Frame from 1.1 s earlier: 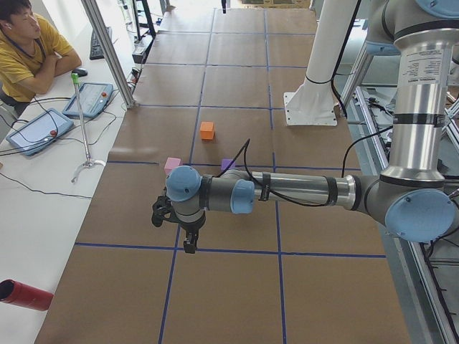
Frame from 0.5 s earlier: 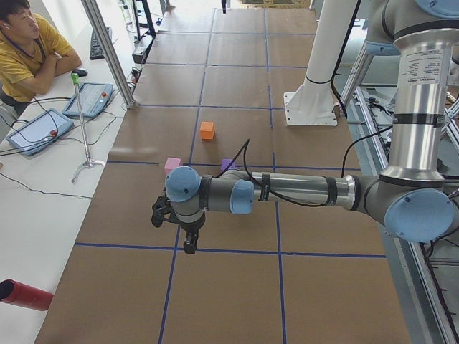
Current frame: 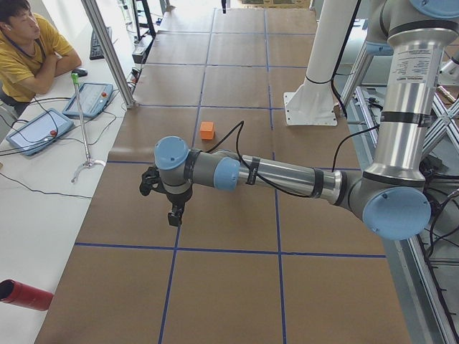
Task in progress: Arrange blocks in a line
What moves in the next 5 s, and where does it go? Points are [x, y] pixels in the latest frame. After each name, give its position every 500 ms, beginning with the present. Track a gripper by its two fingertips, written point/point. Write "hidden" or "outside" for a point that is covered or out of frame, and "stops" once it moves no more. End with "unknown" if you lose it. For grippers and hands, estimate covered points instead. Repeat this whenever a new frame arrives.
orange block: [207, 130] [207, 130] [207, 130] [207, 131] [207, 131] [207, 131] [205, 139] [201, 152] [197, 166] [198, 169] [199, 171]
left gripper: [174, 226]/[178, 217] [181, 191]/[184, 184] [188, 156]/[191, 150] [195, 132]/[196, 127] [200, 134]/[201, 129] [205, 137]/[206, 130] [205, 145]/[206, 139] [201, 158]/[202, 152] [196, 171]/[198, 164] [196, 173]/[197, 166] [193, 179]/[194, 172]

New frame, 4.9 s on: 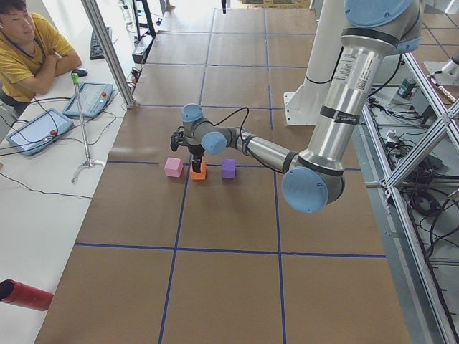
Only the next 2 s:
left gripper: [196, 173]/[197, 166] [182, 200]/[185, 192] [170, 228]/[175, 219] [181, 258]/[185, 248] [184, 259]/[188, 249]

